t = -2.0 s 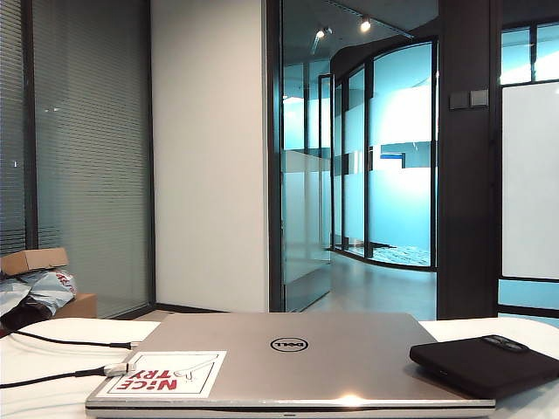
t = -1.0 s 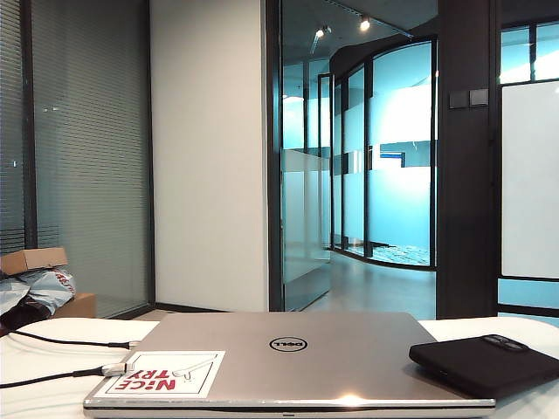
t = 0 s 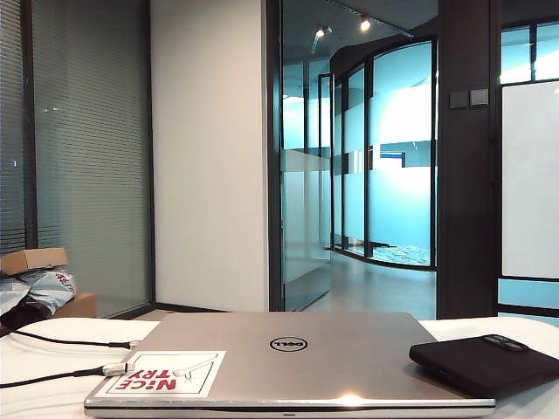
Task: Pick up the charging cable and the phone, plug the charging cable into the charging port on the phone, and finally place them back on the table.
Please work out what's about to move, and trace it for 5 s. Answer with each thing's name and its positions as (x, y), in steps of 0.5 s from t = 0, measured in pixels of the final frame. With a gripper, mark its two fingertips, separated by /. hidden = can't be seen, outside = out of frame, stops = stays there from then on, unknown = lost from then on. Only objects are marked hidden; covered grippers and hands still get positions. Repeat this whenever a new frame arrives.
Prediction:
robot's left gripper: outside/(1, 34) (17, 79)/(20, 78) (46, 179)/(47, 179) (41, 265)/(47, 268) (30, 264)/(58, 302) (36, 260)/(62, 301) (53, 298)/(73, 345) (52, 317)/(70, 365) (54, 341)/(71, 393) (60, 350)/(79, 403) (66, 344)/(86, 395)

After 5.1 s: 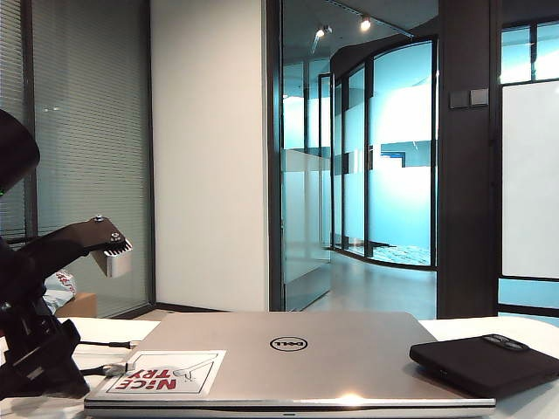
black charging cable with silver plug: (77, 374) (77, 374) (77, 374) (77, 372) (77, 368) (77, 368) (80, 354) (94, 296) (108, 238) (120, 250) (124, 260)
robot's left gripper: (67, 344)/(87, 396) (71, 340)/(92, 391) (70, 343)/(91, 395) (75, 354)/(93, 400) (82, 364)/(89, 381) (88, 359)/(98, 384) (98, 361)/(104, 379) (113, 350)/(114, 352) (150, 198)/(152, 198) (205, 185)/(208, 184) (198, 210)/(200, 209)
robot's right gripper: outside outside outside outside outside outside outside outside (472, 1)/(472, 1) (529, 64)/(530, 65) (553, 186)/(554, 186)

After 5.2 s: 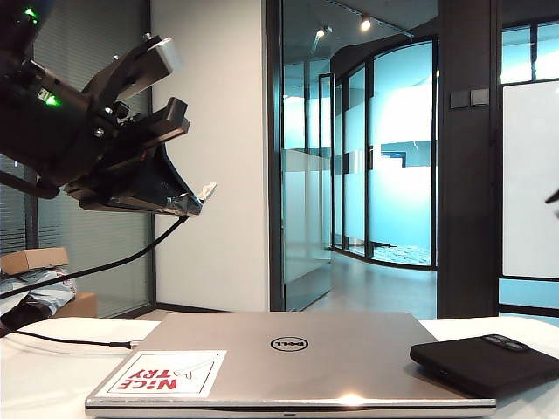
black phone: (489, 364) (489, 364) (489, 364) (489, 364) (489, 364) (489, 364) (486, 363) (480, 361) (467, 353) (458, 343) (454, 331)
robot's right gripper: (557, 201)/outside (545, 248)/outside (522, 296)/outside (503, 299)/outside (503, 327)/outside (492, 325)/(552, 406) (484, 322)/(539, 401) (473, 324)/(525, 401) (494, 356)/(513, 383) (495, 352)/(500, 360) (485, 327)/(489, 334)

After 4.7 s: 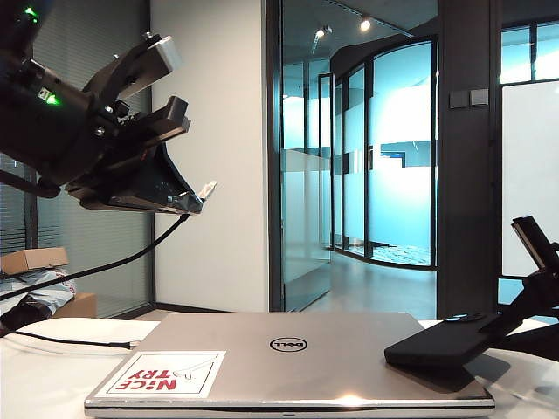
black charging cable with silver plug: (124, 261) (124, 261) (124, 261) (124, 261) (124, 261) (124, 261) (124, 261) (124, 261) (124, 260) (140, 281) (148, 318)
black phone: (455, 340) (466, 324) (504, 301) (543, 277) (557, 315) (557, 344) (557, 362) (557, 366) (557, 369) (534, 343) (445, 291)
robot's left gripper: (198, 209)/(201, 208) (198, 209)/(201, 208) (198, 209)/(201, 208) (198, 208)/(201, 208) (198, 208)/(201, 208) (198, 208)/(201, 207) (198, 208)/(201, 207) (198, 208)/(201, 207) (199, 207)/(201, 206) (224, 220)/(227, 219) (238, 262)/(241, 262)
robot's right gripper: (493, 349)/(498, 357) (485, 305)/(489, 312) (528, 263)/(535, 269) outside outside outside outside outside outside outside (437, 299)/(442, 303)

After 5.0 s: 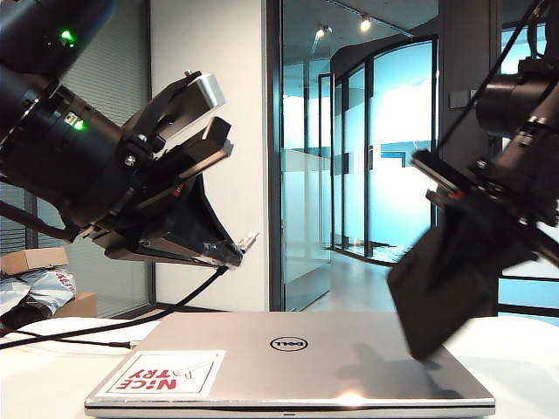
black charging cable with silver plug: (148, 319) (155, 326) (157, 332) (164, 348) (164, 335) (164, 336) (164, 339) (164, 345) (164, 346) (164, 341) (160, 330)
black phone: (442, 289) (388, 260) (346, 220) (315, 216) (302, 216) (299, 216) (297, 215) (295, 216) (295, 219) (298, 222) (301, 220)
robot's left gripper: (238, 263)/(241, 262) (254, 267)/(257, 266) (254, 267)/(257, 265) (266, 281)/(269, 280) (272, 267)/(275, 265) (272, 267)/(275, 266) (273, 269)/(276, 267) (272, 271)/(275, 269) (269, 281)/(272, 280) (269, 280)/(272, 278) (272, 270)/(275, 269)
robot's right gripper: (433, 297)/(438, 300) (381, 261)/(384, 266) (347, 212)/(349, 217) (317, 213)/(319, 218) (307, 214)/(309, 219) (306, 213)/(308, 219) (304, 212)/(306, 217) (301, 212)/(303, 217) (299, 225)/(301, 230) stops

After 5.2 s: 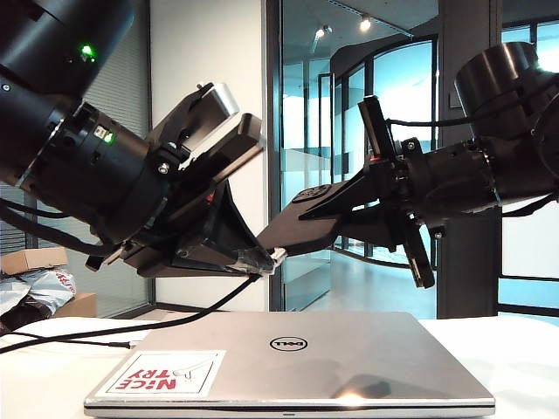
black charging cable with silver plug: (159, 326) (160, 324) (167, 333) (202, 339) (268, 374) (303, 395) (299, 413) (290, 417) stops
black phone: (302, 219) (302, 218) (316, 228) (390, 240) (484, 248) (527, 262) (525, 307) (529, 334) (537, 340) (539, 346) (539, 360)
robot's left gripper: (273, 266)/(276, 264) (271, 249)/(294, 237) (276, 230)/(298, 217) (259, 169)/(262, 167) (226, 164)/(228, 163) stops
robot's right gripper: (299, 223)/(302, 228) (298, 223)/(300, 228) (314, 226)/(316, 231) (378, 249)/(380, 253) (476, 243)/(480, 247) (521, 257)/(526, 260) (523, 311)/(527, 314) (535, 340)/(540, 343) (539, 343)/(545, 346) (541, 344)/(547, 347) (540, 316)/outside

